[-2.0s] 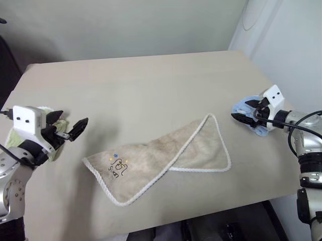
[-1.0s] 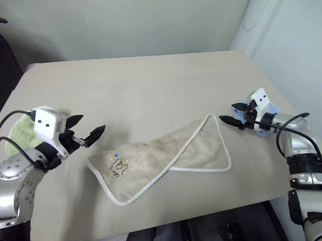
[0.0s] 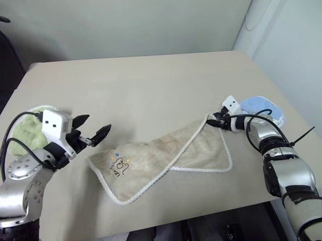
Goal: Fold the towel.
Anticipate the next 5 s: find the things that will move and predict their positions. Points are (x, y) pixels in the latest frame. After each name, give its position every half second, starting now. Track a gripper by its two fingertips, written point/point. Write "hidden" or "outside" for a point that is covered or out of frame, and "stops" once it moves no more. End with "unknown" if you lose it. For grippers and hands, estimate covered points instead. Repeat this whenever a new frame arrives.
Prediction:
beige towel with white trim: (161, 158) (162, 156) (162, 157) (163, 158) (173, 151) (168, 98) (168, 89) (173, 102) (171, 107) (170, 127) (169, 137)
left gripper: (90, 115)/(111, 125) (119, 147)/(130, 168) (127, 167)/(130, 189) (134, 183)/(131, 201) (136, 154)/(136, 159) (107, 62)/(108, 65) (101, 49)/(102, 52) (105, 71)/(106, 73) (103, 91)/(104, 92) (103, 123)/(104, 125) (103, 139)/(104, 141)
right gripper: (212, 114)/(206, 122) (212, 115)/(210, 117) (213, 117)/(211, 119) (213, 120)/(211, 122) (216, 120)/(214, 121) (234, 83)/(233, 85) (241, 70)/(239, 72) (239, 66)/(237, 68) (240, 83)/(238, 86) (238, 114)/(236, 118) (234, 130)/(231, 134)

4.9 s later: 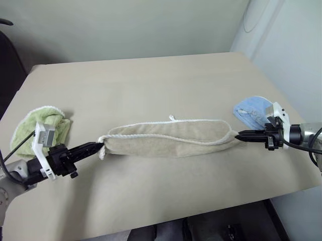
beige towel with white trim: (170, 139) (167, 132) (167, 130) (167, 130) (167, 130) (167, 130) (166, 130) (164, 130) (168, 130) (168, 130) (164, 131)
left gripper: (103, 143)/(104, 145) (106, 124)/(107, 126) (110, 122)/(111, 124) (110, 123)/(117, 124) (101, 121)/(116, 122) (81, 106)/(100, 107) (112, 113)/(128, 116) (117, 112)/(133, 116) (118, 113)/(134, 116) (122, 113)/(138, 117) (122, 115)/(138, 118)
right gripper: (237, 133)/(234, 137) (221, 117)/(219, 120) (220, 115)/(218, 117) (223, 115)/(218, 120) (228, 111)/(219, 121) (240, 120)/(237, 118) (234, 137)/(230, 133) (229, 137)/(221, 128) (229, 134)/(225, 129) (220, 121)/(218, 121) (201, 132)/(199, 133)

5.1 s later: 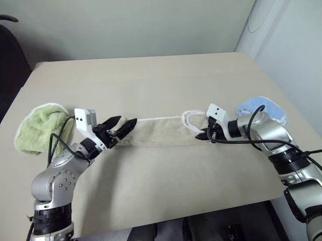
beige towel with white trim: (163, 131) (162, 131) (162, 132) (164, 132) (167, 132) (167, 132) (169, 129) (178, 126) (190, 130) (193, 130) (196, 131)
left gripper: (121, 116)/(137, 118) (114, 115)/(130, 116) (103, 134)/(105, 132) (114, 138)/(117, 136) (119, 128)/(123, 123) (120, 133)/(124, 129) (126, 117)/(128, 117) (166, 100)/(167, 100) (213, 115)/(214, 116) (221, 121)/(222, 122) (228, 126)/(233, 124)
right gripper: (197, 135)/(195, 137) (201, 119)/(196, 125) (191, 129)/(189, 130) (191, 107)/(189, 108) (197, 98)/(196, 98) (198, 97)/(197, 96) (198, 96)/(196, 96) (206, 92)/(205, 92) (221, 86)/(219, 86) (224, 86)/(222, 86) (225, 85)/(224, 86)

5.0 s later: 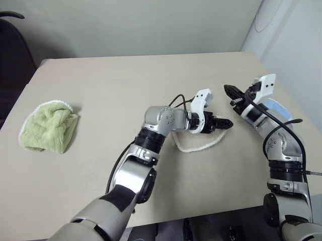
left gripper: (228, 126)/(233, 124) (218, 91)/(221, 88) (154, 100)/(157, 97) (145, 105)/(147, 102) (147, 105)/(150, 102) (150, 104)/(153, 101) (151, 103)/(154, 100) (153, 103)/(155, 100) (154, 103)/(157, 100) stops
right gripper: (225, 85)/(224, 86) (228, 87)/(227, 88) (216, 110)/(209, 130) (196, 136)/(196, 158) (193, 139)/(193, 148) (193, 139)/(193, 142) (194, 137)/(194, 150) (192, 135)/(194, 150) (195, 136)/(195, 141) (200, 134)/(195, 138) (199, 134)/(194, 140)

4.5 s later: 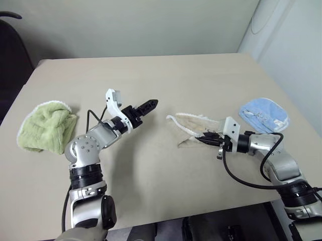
left gripper: (155, 103)/(158, 100) (156, 103)/(159, 101) (157, 104)/(160, 101) (158, 104)/(160, 101) (158, 104)/(161, 101) (159, 104)/(162, 101) (158, 105)/(161, 102) (159, 105)/(162, 102) (161, 105)/(164, 103) (163, 107)/(166, 104) (174, 113)/(176, 112)
right gripper: (200, 134)/(195, 138) (199, 134)/(194, 140) (197, 134)/(193, 142) (196, 132)/(193, 141) (200, 123)/(196, 128) (203, 113)/(200, 115) (203, 115)/(200, 117) (204, 111)/(202, 112) (207, 107)/(198, 113) (216, 95)/(205, 106) (212, 99)/(206, 106)

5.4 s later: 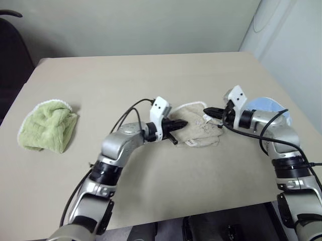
beige towel with white trim: (194, 126) (193, 127) (193, 128) (193, 128) (193, 128) (193, 128) (190, 128) (183, 127) (184, 127) stops
left gripper: (187, 122)/(188, 123) (178, 109)/(179, 110) (170, 96)/(171, 97) (175, 120)/(176, 121) (174, 124)/(175, 125) (171, 124)/(172, 125) (171, 124)/(172, 125) (173, 123)/(175, 124) (173, 124)/(175, 125) (175, 124)/(176, 125) (176, 123)/(177, 124)
right gripper: (205, 109)/(203, 110) (208, 106)/(207, 107) (212, 102)/(211, 103) (212, 103)/(210, 104) (213, 119)/(212, 119) (216, 128)/(214, 128) (211, 132)/(209, 131) (192, 133)/(191, 133) (199, 128)/(197, 127) (197, 130)/(195, 130) (201, 133)/(199, 132)

